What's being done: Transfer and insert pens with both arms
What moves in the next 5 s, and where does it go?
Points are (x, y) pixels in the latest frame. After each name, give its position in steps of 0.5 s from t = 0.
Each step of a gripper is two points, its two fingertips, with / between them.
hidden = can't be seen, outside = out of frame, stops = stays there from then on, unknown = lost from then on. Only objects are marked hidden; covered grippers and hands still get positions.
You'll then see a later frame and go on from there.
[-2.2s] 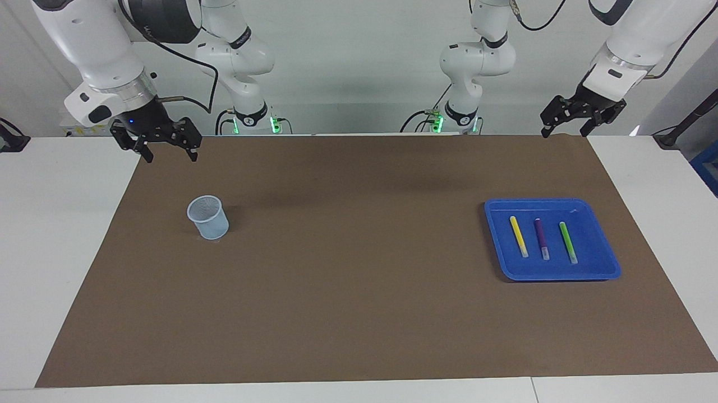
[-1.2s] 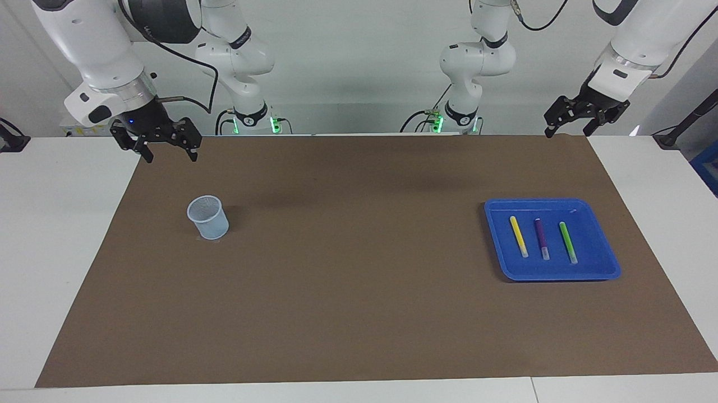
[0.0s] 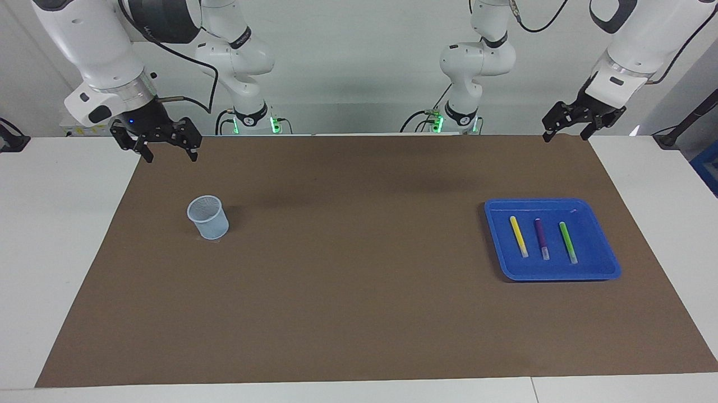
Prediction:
yellow pen: (518, 236) (518, 236) (518, 236) (518, 236) (518, 236) (518, 236) (517, 237) (516, 235) (510, 216) (499, 195) (466, 179)
robot's left gripper: (549, 138)/(584, 136) (536, 166)/(568, 163) (524, 197)/(554, 194) (515, 225)/(544, 222) (511, 239)/(537, 235) (510, 245)/(534, 242) (517, 247)/(524, 246) (518, 246)/(523, 245) (518, 235)/(523, 233) (506, 206)/(510, 204) (472, 190)/(474, 186)

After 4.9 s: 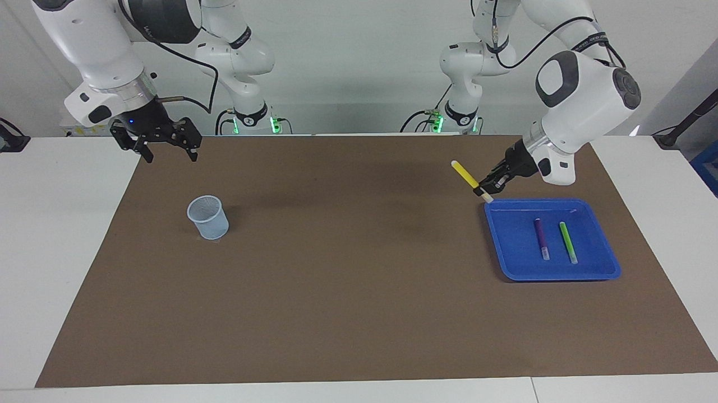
yellow pen: (472, 181) (433, 167) (418, 159) (403, 158) (402, 160) (402, 157) (402, 157) (401, 157) (400, 157) (390, 162) (321, 177)
robot's left gripper: (479, 192)/(482, 189) (440, 177)/(441, 172) (423, 166)/(423, 161) (408, 166)/(408, 161) (407, 168)/(407, 163) (407, 165)/(407, 160) (407, 165)/(406, 160) (406, 165)/(406, 159) (406, 165)/(405, 159) (407, 167)/(405, 151) (410, 165)/(408, 147)
robot's right gripper: (151, 159)/(193, 158) (185, 159)/(227, 154) (239, 158)/(278, 147) (311, 144)/(347, 135) (355, 149)/(389, 140) (380, 154)/(411, 144) (382, 157)/(406, 149) (382, 157)/(406, 149) (393, 155)/(399, 153) (389, 158)/(396, 156) (324, 180)/(331, 178)

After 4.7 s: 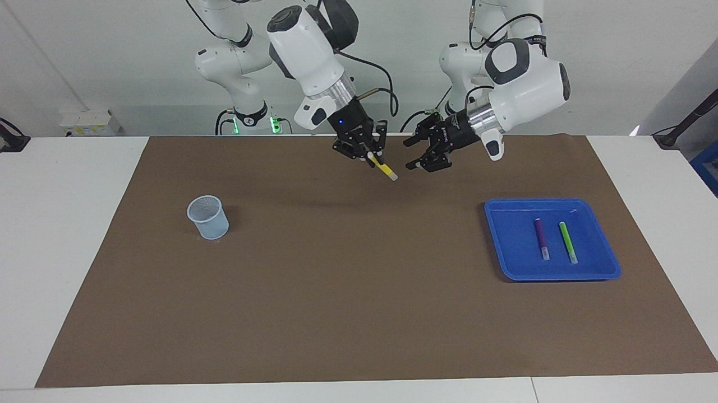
yellow pen: (383, 167) (280, 184) (200, 197) (201, 201) (206, 208) (210, 214) stops
purple pen: (542, 238) (542, 238) (542, 238) (542, 238) (542, 238) (542, 238) (542, 238) (541, 238) (537, 233) (517, 218) (474, 196)
robot's left gripper: (409, 166)/(406, 145) (415, 168)/(416, 153) (451, 175)/(462, 169) (518, 182)/(533, 181) (543, 204)/(559, 205) (539, 224)/(556, 226) (536, 237)/(552, 239) (539, 244)/(548, 245) (539, 239)/(545, 240) (514, 223)/(519, 222) (473, 200)/(475, 196)
robot's right gripper: (376, 165)/(383, 163) (279, 188)/(286, 186) (191, 201)/(199, 198) (195, 198)/(202, 196) (202, 200)/(208, 198) (198, 202)/(218, 196) (211, 199)/(236, 191) (248, 189)/(274, 183) (264, 194)/(294, 189) (286, 192)/(311, 189) (340, 174)/(367, 167)

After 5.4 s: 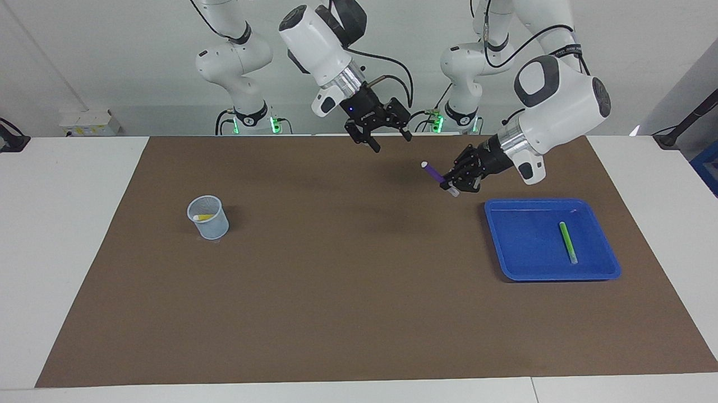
purple pen: (440, 179) (428, 170) (421, 166) (419, 165) (417, 165) (415, 165) (402, 169) (324, 185) (233, 194) (196, 205) (205, 209)
robot's left gripper: (445, 187)/(446, 182) (430, 176)/(429, 171) (425, 172)/(423, 167) (422, 170)/(421, 165) (421, 170)/(420, 165) (420, 170)/(419, 165) (417, 171)/(416, 160) (419, 169)/(417, 155) (464, 171)/(472, 166) (522, 178)/(534, 178) (552, 206)/(565, 206)
robot's right gripper: (379, 151)/(408, 140) (390, 146)/(420, 133) (396, 161)/(426, 148) (402, 162)/(424, 152) (407, 162)/(418, 158) (409, 162)/(415, 160) (397, 169)/(403, 166) (313, 189)/(319, 187) (204, 199)/(211, 197) (190, 207)/(197, 205) (200, 211)/(209, 208)

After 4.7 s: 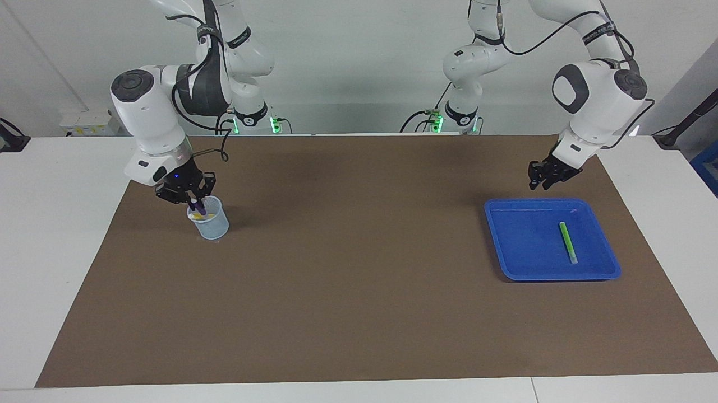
green pen: (568, 242) (568, 242) (568, 242) (568, 242) (568, 243) (567, 236) (536, 219) (489, 201) (457, 186) (433, 168) (424, 163)
robot's left gripper: (536, 189)/(548, 189) (554, 215)/(569, 216) (555, 234)/(571, 236) (560, 245)/(576, 247) (567, 248)/(573, 248) (567, 242)/(573, 243) (538, 226)/(543, 225) (494, 208)/(496, 204) (457, 190)/(457, 184) (436, 173)/(436, 168) (426, 169)/(427, 164)
robot's right gripper: (196, 209)/(202, 208) (195, 212)/(215, 206) (220, 206)/(241, 199) (274, 193)/(296, 186) (335, 177)/(357, 172) (356, 171)/(377, 167) (364, 168)/(386, 163) (371, 165)/(394, 160) (391, 160)/(416, 152) (409, 163)/(435, 153) (410, 163)/(435, 154)

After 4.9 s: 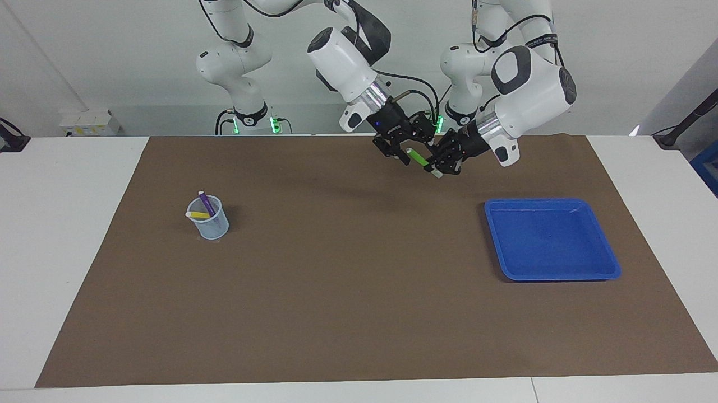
green pen: (424, 163) (423, 163) (423, 163) (423, 163) (423, 163) (422, 163) (422, 162) (398, 175) (322, 189) (228, 200) (198, 204)
robot's left gripper: (427, 169)/(427, 164) (426, 169)/(426, 164) (426, 169)/(426, 163) (425, 168)/(425, 163) (425, 168)/(425, 163) (425, 168)/(425, 163) (425, 168)/(425, 163) (428, 170)/(428, 150) (454, 179)/(451, 153) (513, 187)/(501, 161) (540, 188)/(524, 163)
robot's right gripper: (410, 163)/(436, 153) (404, 166)/(428, 159) (406, 166)/(427, 159) (406, 166)/(428, 159) (410, 165)/(426, 160) (411, 164)/(427, 159) (417, 163)/(423, 161) (403, 171)/(409, 169) (317, 194)/(324, 192) (215, 205)/(223, 203) (187, 202)/(194, 200)

